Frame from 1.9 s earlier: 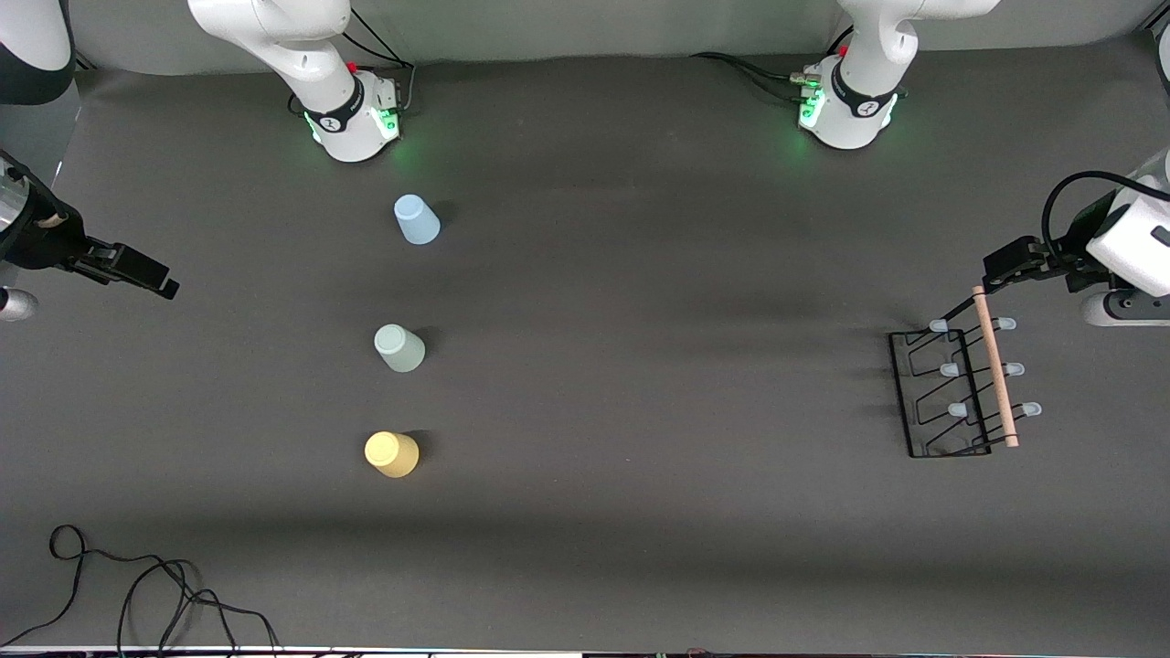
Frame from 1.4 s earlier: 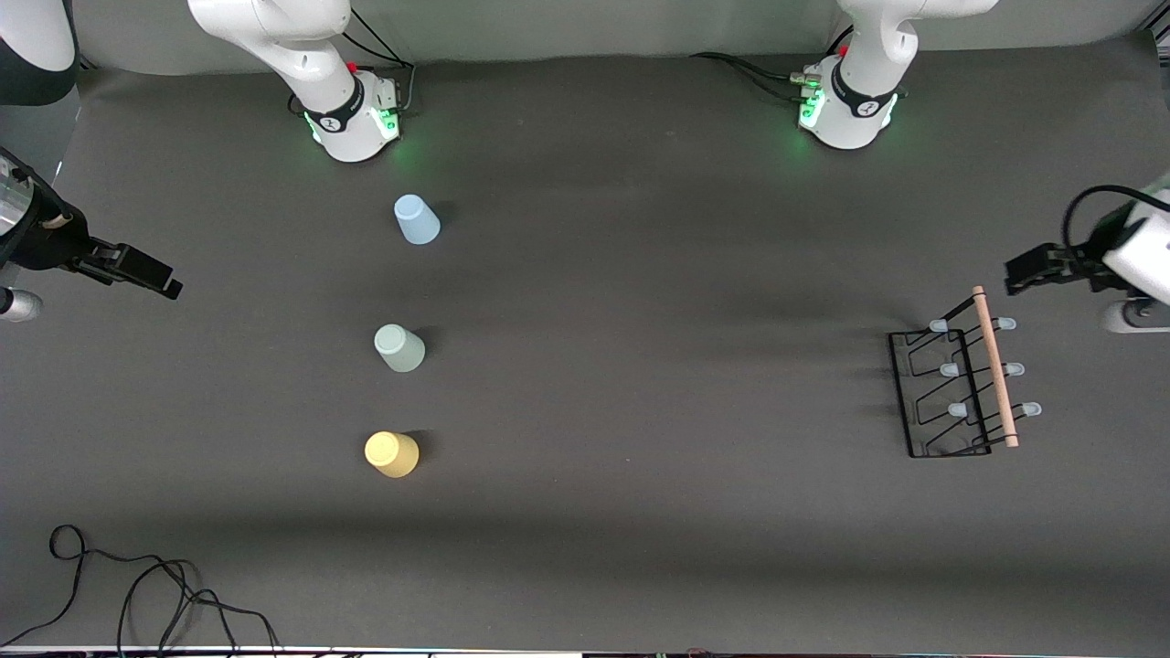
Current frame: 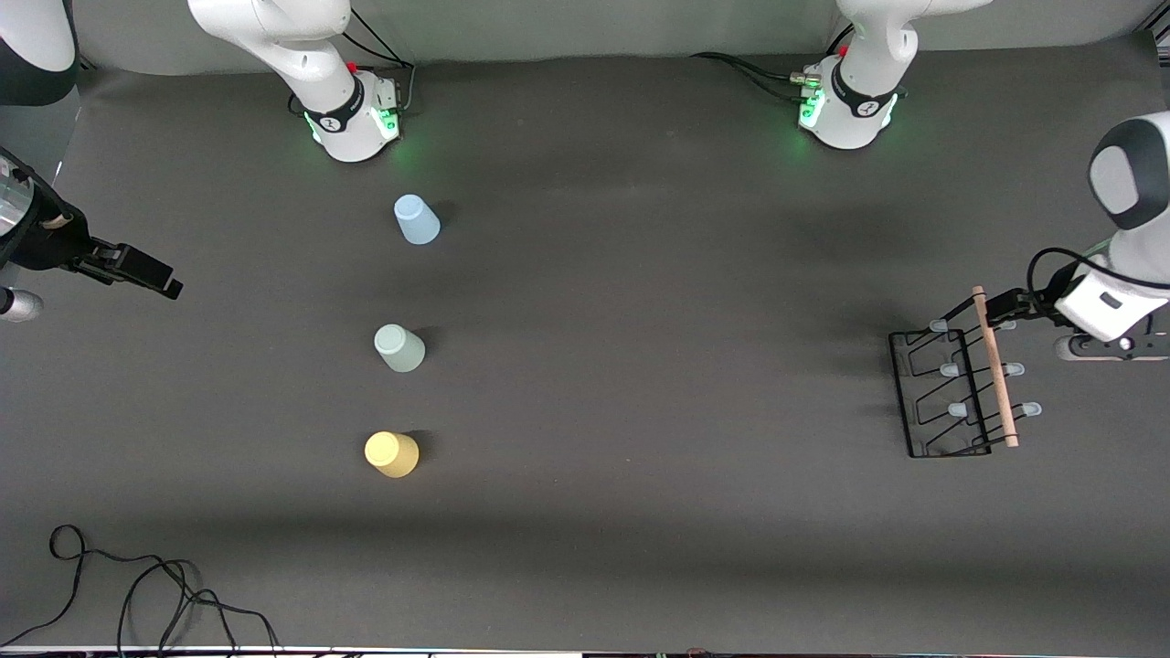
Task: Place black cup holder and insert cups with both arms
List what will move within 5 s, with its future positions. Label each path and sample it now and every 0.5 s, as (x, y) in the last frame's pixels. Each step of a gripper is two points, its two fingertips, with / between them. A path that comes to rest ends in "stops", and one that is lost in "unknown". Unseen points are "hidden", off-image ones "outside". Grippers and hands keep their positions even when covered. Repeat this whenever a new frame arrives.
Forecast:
black wire cup holder with wooden handle: (958, 380) (958, 380) (961, 381) (949, 379) (924, 374) (898, 368) (773, 345) (607, 320) (545, 326) (531, 335) (530, 340)
robot's left gripper: (991, 322)/(1053, 320) (972, 340)/(1030, 339) (979, 348)/(1009, 348) (991, 352)/(1000, 352) (1050, 333)/(1061, 333) (994, 333)/(1005, 335) (783, 301)/(794, 301) (566, 247)/(577, 247) (515, 273)/(524, 273) (514, 295)/(523, 295) (503, 304)/(532, 302)
robot's right gripper: (117, 278)/(176, 292) (118, 277)/(177, 291) (118, 277)/(177, 291) (118, 277)/(177, 291) (118, 277)/(177, 290) (118, 277)/(178, 290) (118, 275)/(178, 289) (119, 275)/(179, 289) (124, 275)/(183, 288) (223, 276)/(280, 295) (301, 308)/(352, 324)

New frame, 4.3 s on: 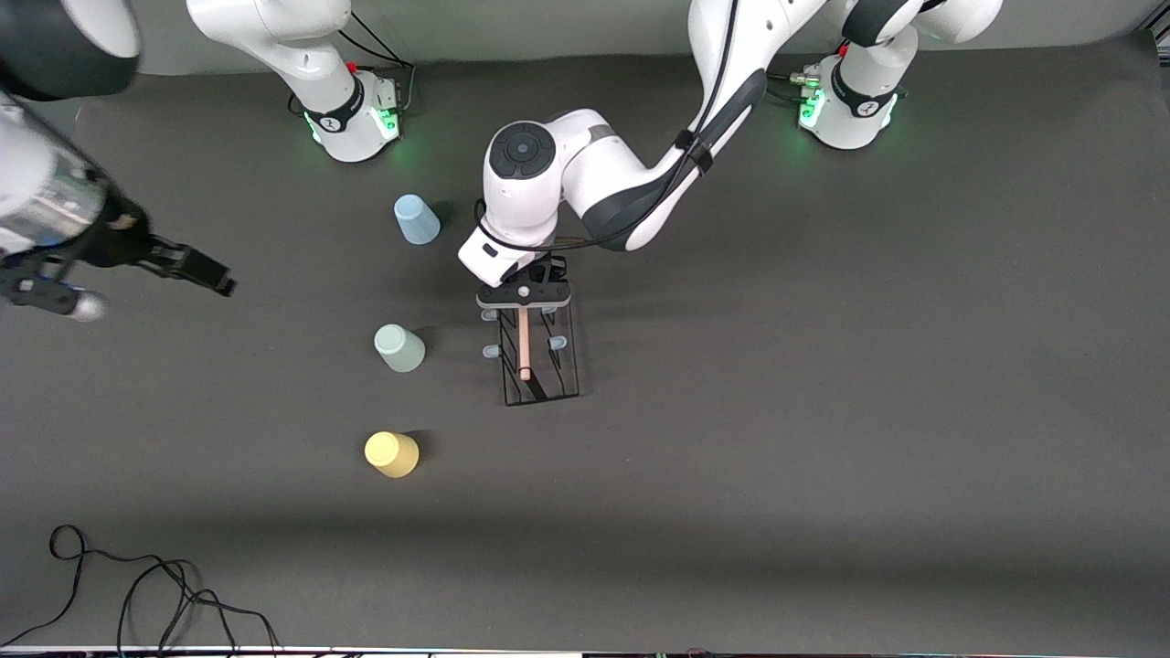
pale green cup: (399, 347) (399, 347) (399, 347) (399, 347) (387, 346) (390, 310) (462, 298) (480, 299) (486, 297) stops
robot's left gripper: (515, 292)/(524, 291) (512, 302)/(525, 301) (505, 316)/(561, 312) (642, 305)/(711, 308) (816, 272)/(894, 273) (959, 274)/(1038, 270) (963, 242)/(1041, 237) (975, 251)/(1052, 248) (978, 256)/(1056, 253) stops
robot's right gripper: (175, 272)/(233, 289) (284, 296)/(338, 312) (335, 317)/(380, 332) (374, 333)/(416, 346) (377, 335)/(408, 345) (367, 292)/(398, 307) (453, 276)/(484, 294) (470, 286)/(500, 303) (473, 291)/(504, 308) (462, 290)/(504, 314) (396, 314)/(443, 336)

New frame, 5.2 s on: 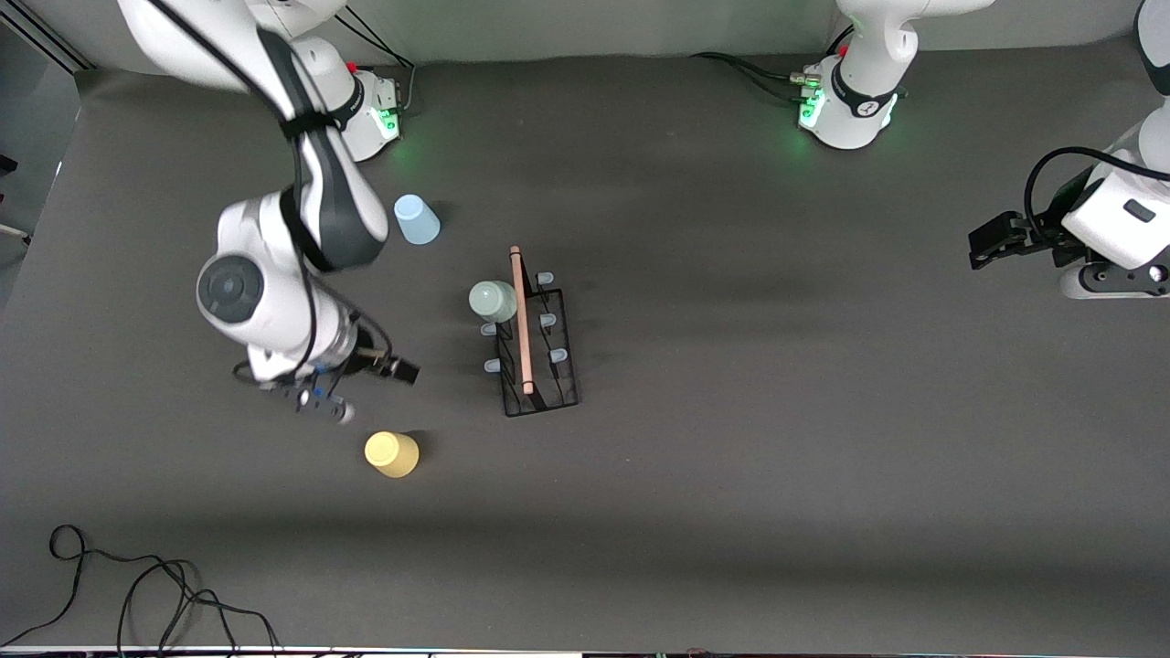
yellow cup: (391, 453) (391, 455) (391, 456) (400, 445) (440, 402) (490, 371) stops
robot's right gripper: (360, 362)/(408, 378) (353, 433)/(401, 443) (371, 445)/(413, 452) (370, 438)/(405, 445) (436, 384)/(472, 397) (473, 356)/(509, 369) (465, 355)/(511, 373) (370, 344)/(424, 362) (161, 293)/(224, 306) (124, 279)/(189, 292) (131, 282)/(197, 295)

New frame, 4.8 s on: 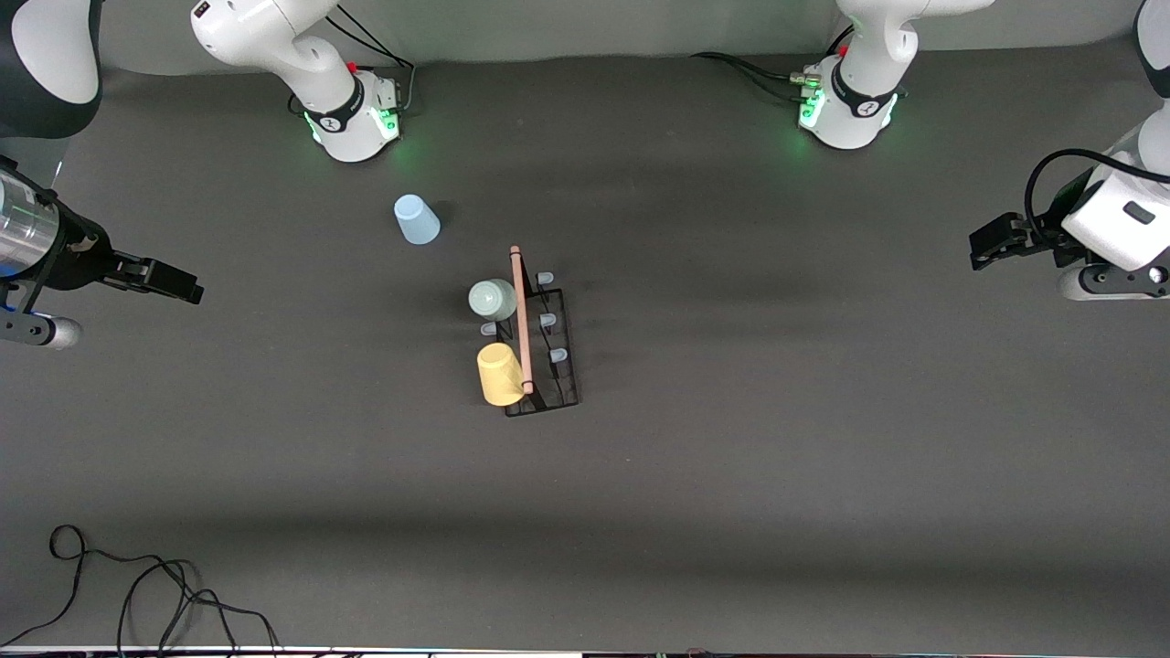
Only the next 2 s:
robot's right gripper: (131, 282)/(197, 295) (129, 287)/(194, 299) (109, 287)/(176, 293) (109, 281)/(175, 283) (109, 280)/(176, 282)

